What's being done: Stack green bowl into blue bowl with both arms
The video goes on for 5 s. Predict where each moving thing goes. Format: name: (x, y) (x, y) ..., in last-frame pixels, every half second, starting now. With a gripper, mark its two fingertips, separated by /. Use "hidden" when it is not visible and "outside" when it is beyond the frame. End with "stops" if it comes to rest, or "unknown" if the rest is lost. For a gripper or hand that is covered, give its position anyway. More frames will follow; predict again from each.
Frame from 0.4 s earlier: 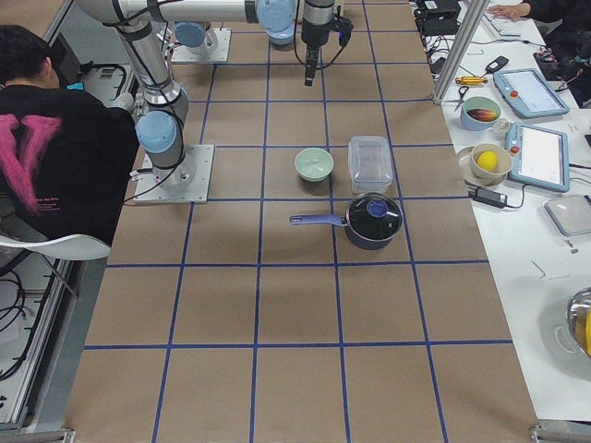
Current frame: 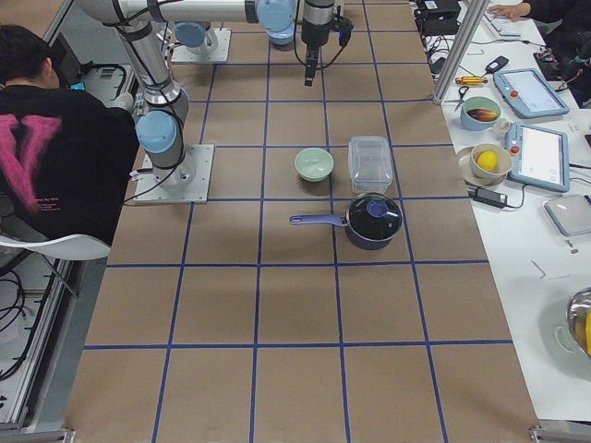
green bowl: (314, 164) (314, 164) (314, 164) (314, 164) (314, 164) (314, 164) (316, 165) (322, 157) (327, 150) (328, 147) (328, 144)
blue bowl: (281, 33) (281, 33) (281, 33) (281, 33) (281, 33) (281, 33) (288, 32) (296, 46) (303, 60) hidden hidden
left gripper: outside outside outside outside (283, 42)/(285, 37) (280, 43)/(282, 39) (287, 40)/(289, 38) (296, 56)/(296, 53) (304, 72)/(304, 69) (309, 83)/(310, 79) (314, 93)/(315, 89)
right gripper: (307, 86)/(310, 80) (310, 117)/(313, 111) (313, 148)/(317, 141) (316, 177)/(320, 170) (316, 191)/(320, 183) (312, 189)/(316, 182) (315, 187)/(317, 184) (322, 180)/(324, 177) (329, 173)/(331, 170) (330, 170)/(331, 167) (330, 167)/(332, 164)

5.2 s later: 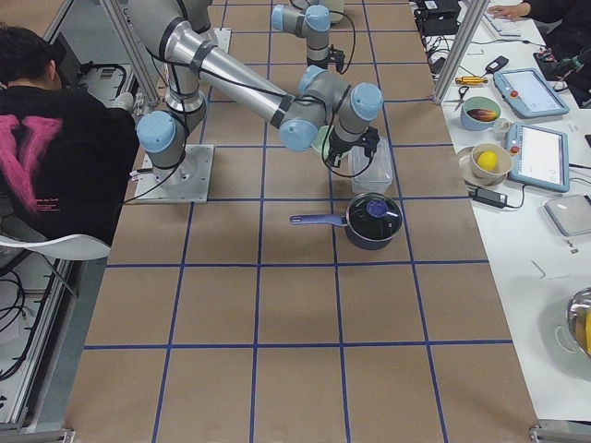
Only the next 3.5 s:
green bowl: (329, 142) (326, 118) (322, 94) (319, 74) (319, 80) (319, 86) stops
right gripper: (331, 165)/(332, 162) (328, 138)/(329, 136) (325, 112)/(326, 109) (322, 88)/(323, 85) (322, 93)/(324, 90) (322, 98)/(324, 94) (322, 97)/(324, 92) (321, 89)/(323, 84)

